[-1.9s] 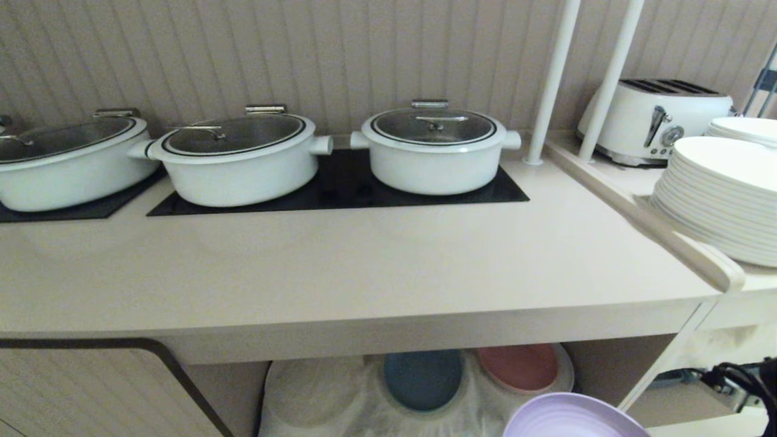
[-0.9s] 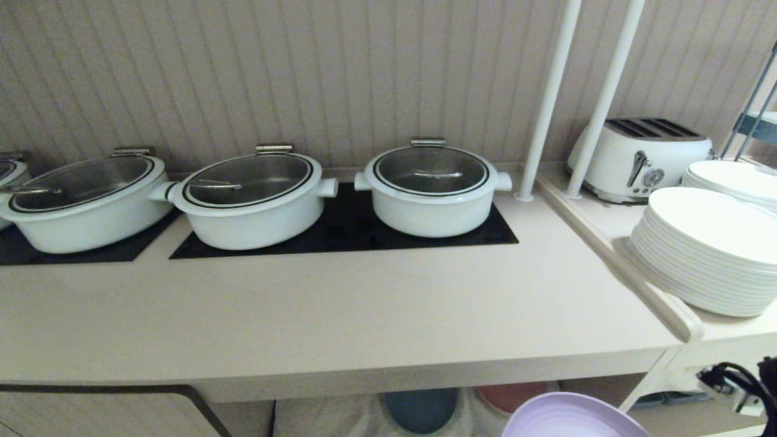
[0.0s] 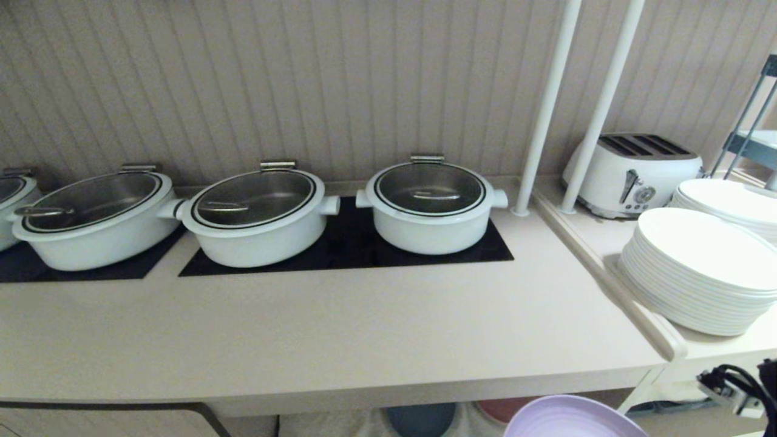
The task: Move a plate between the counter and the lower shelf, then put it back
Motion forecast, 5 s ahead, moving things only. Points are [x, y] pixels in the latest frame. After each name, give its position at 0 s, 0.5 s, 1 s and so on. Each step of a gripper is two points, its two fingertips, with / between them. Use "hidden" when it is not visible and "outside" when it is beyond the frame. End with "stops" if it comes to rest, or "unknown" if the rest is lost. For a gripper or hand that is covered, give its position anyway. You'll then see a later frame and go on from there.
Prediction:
purple plate: [584, 436] [582, 436] [580, 436] [575, 436] [558, 410] [523, 370] [483, 339] [458, 323] [448, 320] [446, 324] [443, 327]
robot's right gripper: outside outside outside outside [635, 424]/[639, 425] [577, 361]/[580, 362] [535, 332]/[538, 333] [508, 319]/[510, 319] [496, 320]/[498, 320] [492, 322]/[494, 323] [490, 325]/[492, 326]

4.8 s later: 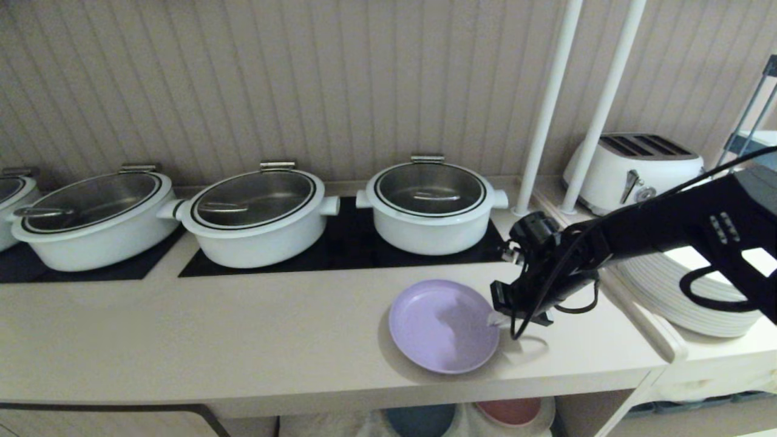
robot's right gripper: [490, 324]/[493, 325] [486, 324]/[496, 326] [475, 319]/[506, 328] [476, 312]/[516, 323] [490, 316]/[536, 329] [523, 331]/[551, 338] [571, 332]/[573, 333] [658, 330]/[660, 330] [737, 381]/[740, 381] outside outside

